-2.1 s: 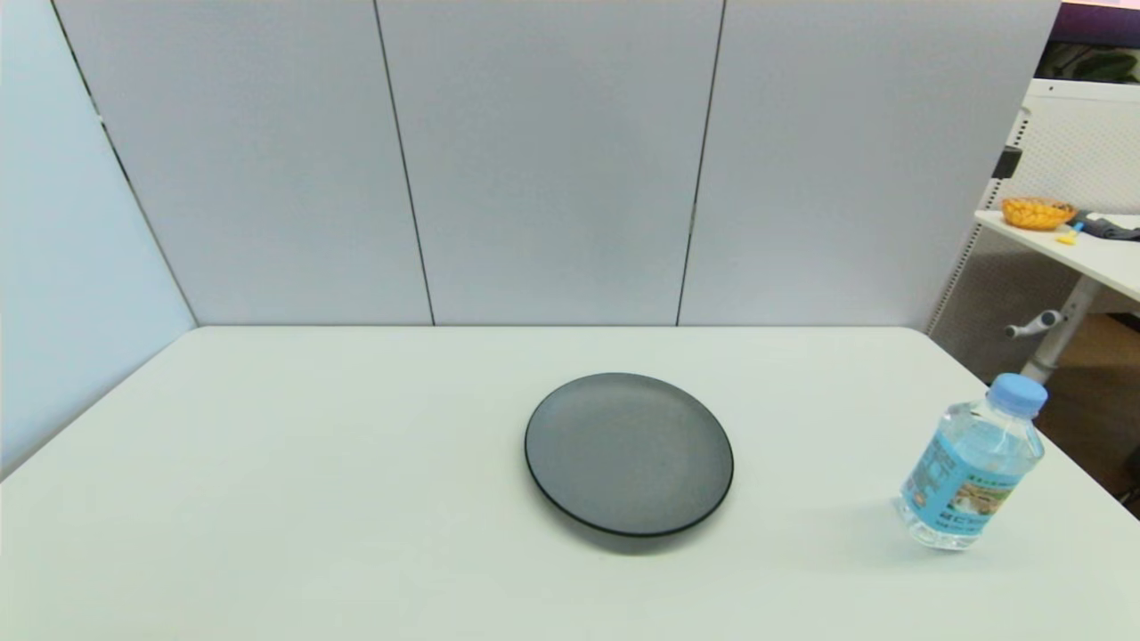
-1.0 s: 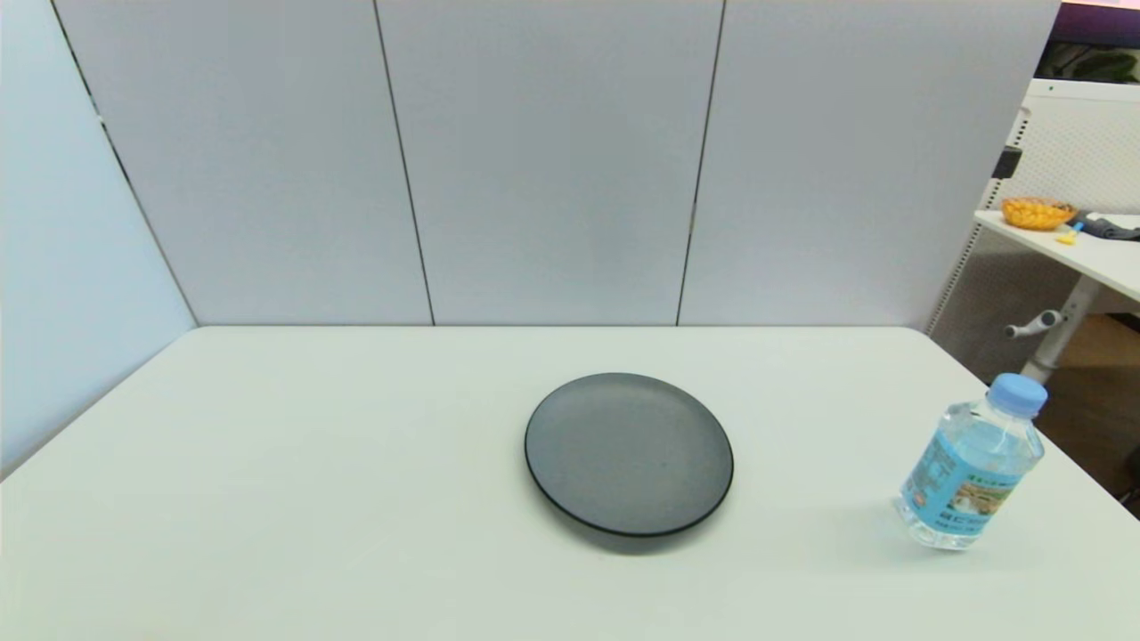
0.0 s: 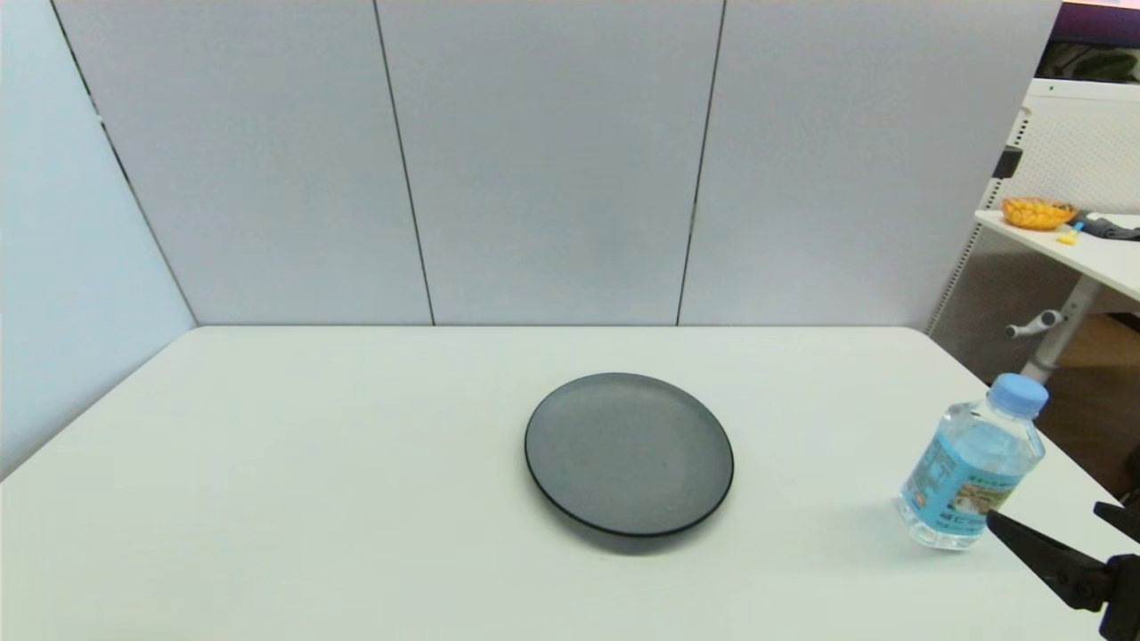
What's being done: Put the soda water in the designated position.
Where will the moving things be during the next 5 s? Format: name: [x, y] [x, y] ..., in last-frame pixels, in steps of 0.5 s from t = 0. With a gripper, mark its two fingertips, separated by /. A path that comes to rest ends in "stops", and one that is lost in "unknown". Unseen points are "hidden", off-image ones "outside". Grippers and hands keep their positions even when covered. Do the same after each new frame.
clear water bottle with blue cap and label: [969, 467] [969, 467] [969, 467] [969, 467] [967, 464] [962, 459] [961, 459] [955, 459] [950, 455] [942, 426] [891, 346]
robot's right gripper: [985, 516]/[1092, 509] [939, 475]/[1039, 473] [910, 458]/[1004, 456] [894, 447]/[984, 447] [882, 425]/[969, 424] [872, 424]/[957, 424] [875, 414]/[961, 414] [894, 416]/[945, 416] [895, 415]/[944, 415] [892, 390]/[940, 390] [845, 308]/[886, 304]

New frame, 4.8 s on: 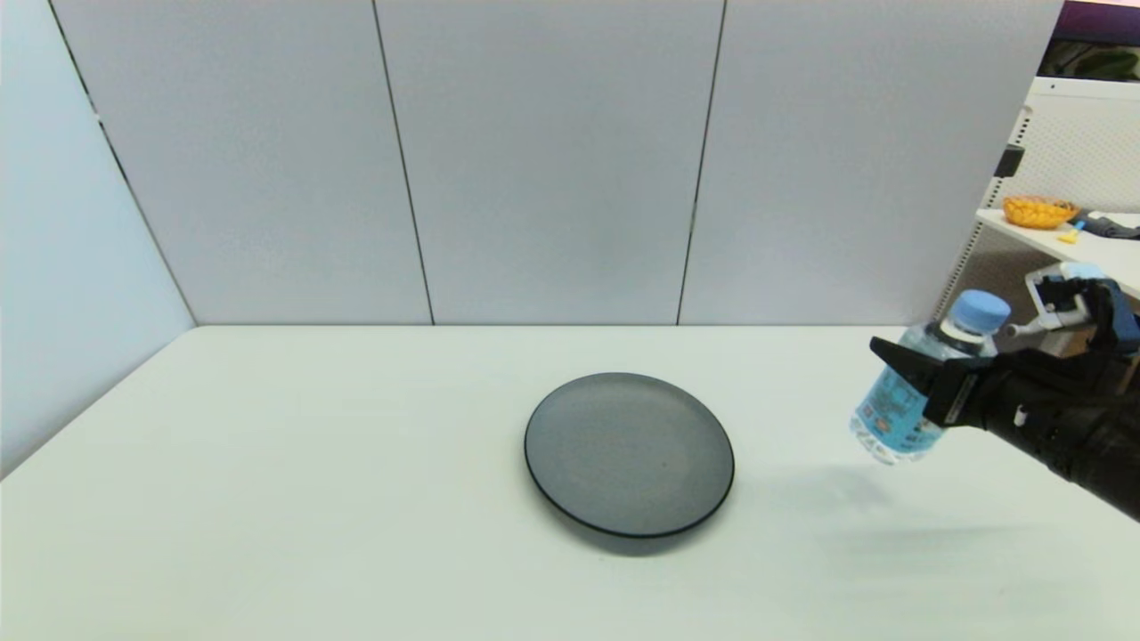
clear water bottle with blue cap and label: [926, 381] [838, 294] [761, 290] [686, 292] [659, 287] [636, 293] [629, 306] [626, 311] stops
robot's right gripper: [873, 343]/[919, 341] [793, 259]/[827, 254] [702, 254]/[729, 245] [643, 274]/[668, 262] [618, 270]/[642, 258] [596, 277]/[620, 265] [589, 290]/[612, 277] [588, 291]/[611, 278] [586, 290]/[612, 274] [582, 291]/[618, 270] [630, 284]/[671, 264]

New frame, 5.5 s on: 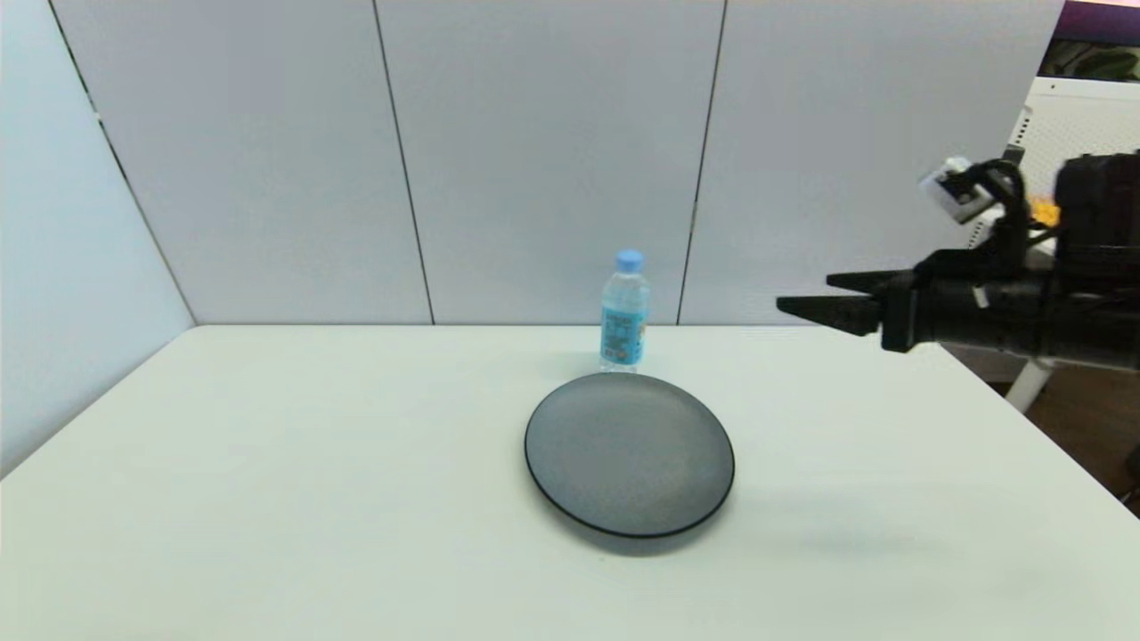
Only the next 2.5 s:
robot's right gripper: [776, 299]/[825, 277] [971, 399]/[1037, 353] [1107, 551]/outside outside outside outside

